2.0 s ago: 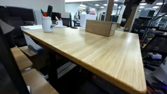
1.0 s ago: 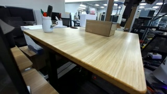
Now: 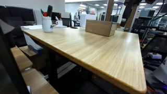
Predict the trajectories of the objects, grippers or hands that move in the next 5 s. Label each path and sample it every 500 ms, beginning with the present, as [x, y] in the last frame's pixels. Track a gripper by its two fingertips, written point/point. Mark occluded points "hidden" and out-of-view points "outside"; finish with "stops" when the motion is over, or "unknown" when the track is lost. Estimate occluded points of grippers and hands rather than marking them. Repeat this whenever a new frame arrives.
gripper: [123, 27]/[122, 27] [123, 27]/[122, 27] [123, 27]/[122, 27] [122, 27]/[122, 27] [122, 27]/[121, 26] [121, 26]/[118, 24] [125, 21]/[121, 20] [131, 17]/[127, 15] [133, 11]/[128, 9] [137, 4]/[132, 2] [138, 2]/[133, 0]

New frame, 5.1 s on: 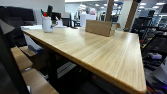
gripper: [138, 2]/[133, 0] [135, 1]/outside outside [121, 2]/outside [117, 4]/[111, 2] [116, 6]/[111, 4] [110, 9]/[104, 8] [107, 12]/[101, 12] [107, 13]/[101, 13] [105, 15]/[99, 16] [99, 21]/[93, 22]

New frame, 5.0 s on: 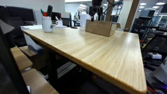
brown cardboard box: [101, 28] [101, 28] [101, 28] [102, 28] [107, 28] [110, 27] [112, 25] [110, 23] [108, 22] [108, 22] [116, 24]
gripper: [99, 21]/[93, 22] [94, 26]/[88, 28] [94, 27]/[89, 27] [93, 27]/[91, 28] [92, 28]/[92, 28] [96, 28]/[96, 28] [99, 29]/[98, 30] [98, 30]/[98, 30] [97, 31]/[97, 31] [98, 31]/[98, 31] [104, 30]/[103, 31]

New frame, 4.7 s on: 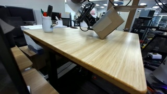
brown cardboard box: [110, 22] [121, 25] [128, 24] [134, 24] [138, 25] [140, 25] [138, 24] [137, 23] [137, 22] [136, 21] [136, 20]
gripper: [100, 31]/[100, 31] [107, 30]/[106, 31] [114, 32]/[113, 33] [118, 33]/[117, 34] [120, 31]/[118, 34] [121, 28]/[116, 34] [119, 30]/[118, 32] [118, 30]/[117, 30] [117, 29]/[117, 29] [117, 28]/[117, 29] [116, 27]/[116, 27]

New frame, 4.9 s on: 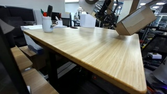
brown cardboard box: [136, 20] [135, 21] [134, 21] [133, 23] [132, 24] [131, 24] [130, 25] [129, 25] [127, 25] stops
gripper: [116, 26]/[116, 27] [116, 27]/[116, 27] [116, 29]/[116, 29] [115, 31]/[115, 31] [115, 32]/[115, 32] [116, 31]/[115, 33] [115, 28]/[113, 34] [114, 25]/[110, 34] [115, 17]/[109, 27] [113, 6]/[104, 13] [106, 6]/[97, 10]

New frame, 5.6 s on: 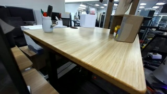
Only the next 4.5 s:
gripper: [110, 2]/[101, 2] [112, 1]/[102, 1] [113, 3]/[104, 3] outside/[113, 1] outside outside outside outside outside outside

